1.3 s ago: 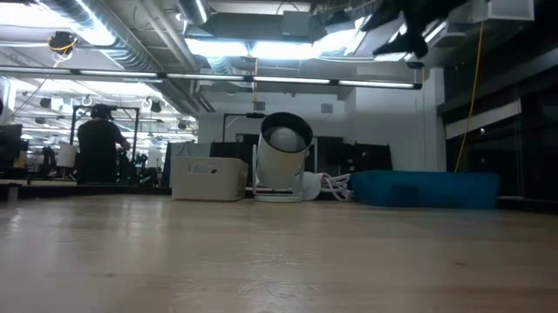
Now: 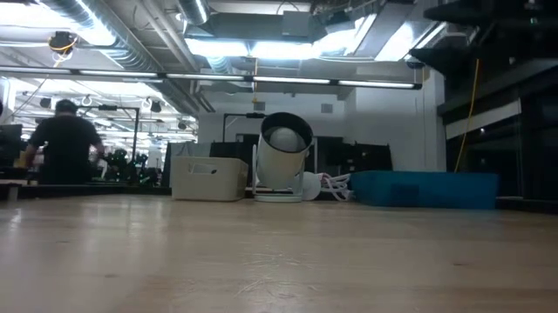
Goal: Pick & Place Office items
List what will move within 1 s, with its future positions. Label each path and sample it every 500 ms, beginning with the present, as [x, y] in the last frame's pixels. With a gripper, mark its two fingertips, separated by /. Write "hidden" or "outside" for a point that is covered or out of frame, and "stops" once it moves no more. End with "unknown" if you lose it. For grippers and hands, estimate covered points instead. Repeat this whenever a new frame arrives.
robot's left gripper: outside [95, 8]/outside [121, 75]/[137, 64]
robot's right gripper: [422, 19]/[409, 56] [423, 48]/[410, 81] [415, 87]/[411, 113]

